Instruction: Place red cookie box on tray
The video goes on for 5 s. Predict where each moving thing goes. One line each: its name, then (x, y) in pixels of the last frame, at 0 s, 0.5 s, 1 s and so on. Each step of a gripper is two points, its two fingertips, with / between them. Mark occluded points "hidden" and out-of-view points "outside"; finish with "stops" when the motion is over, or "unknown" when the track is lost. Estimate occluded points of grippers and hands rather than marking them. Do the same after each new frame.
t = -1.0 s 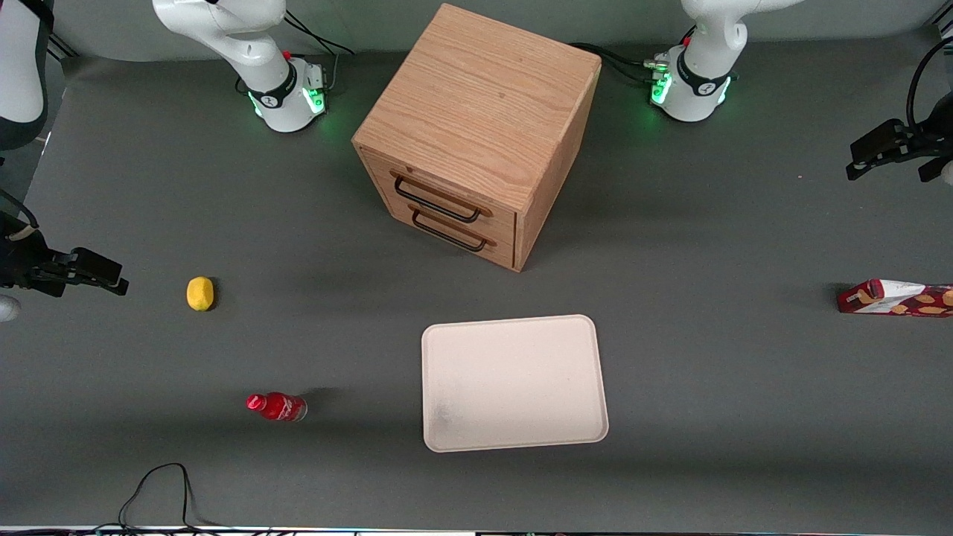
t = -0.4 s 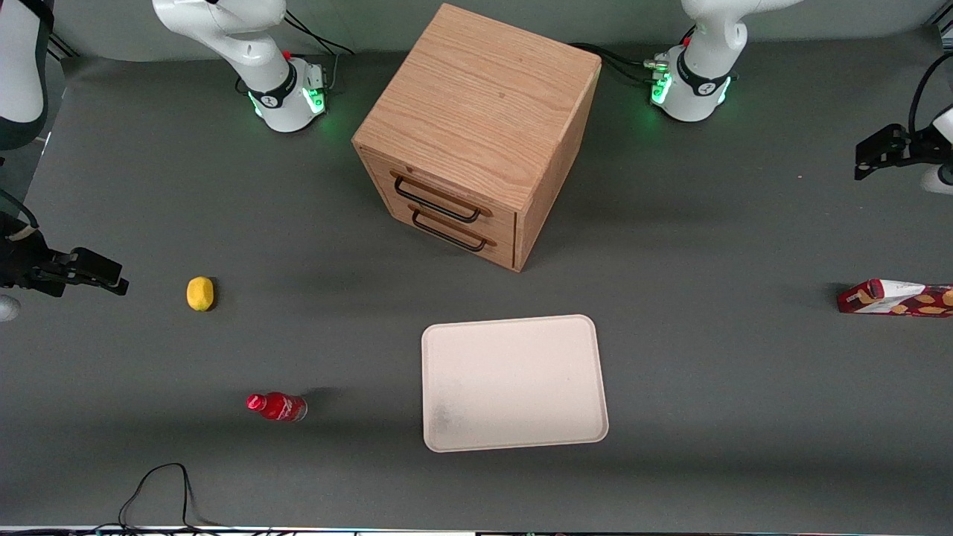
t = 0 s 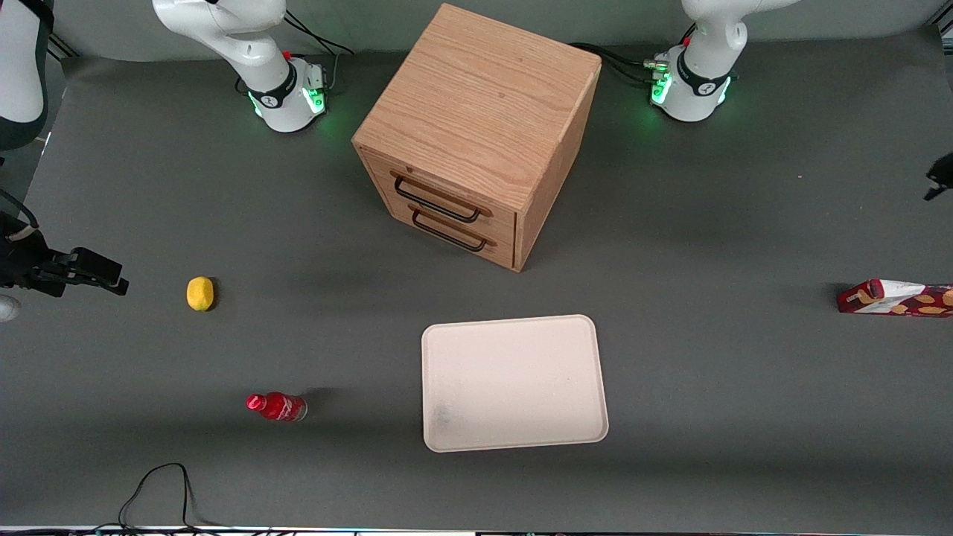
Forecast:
red cookie box: (901, 298) (901, 298) (901, 298) (901, 298) (899, 301) (902, 304) (916, 299) (896, 286) (807, 298) (680, 329) (607, 356)
gripper: (931, 197)/outside outside outside (926, 281)/(939, 320) (916, 297)/(920, 309) (917, 302)/(917, 303) (934, 290)/(935, 292) (918, 277)/(920, 278) (779, 287)/(781, 288) (660, 325)/(662, 325) (595, 356)/(597, 356)

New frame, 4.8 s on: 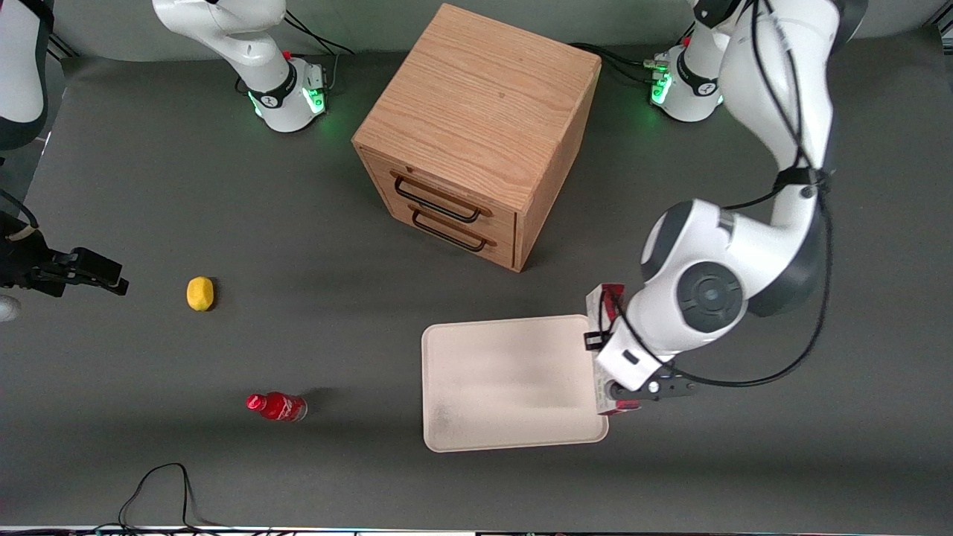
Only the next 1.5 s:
red cookie box: (614, 350) (595, 366) (587, 371) (587, 372)
gripper: (609, 347)/(611, 347) (590, 364)/(592, 364) (581, 369)/(582, 369) (569, 375)/(603, 371)

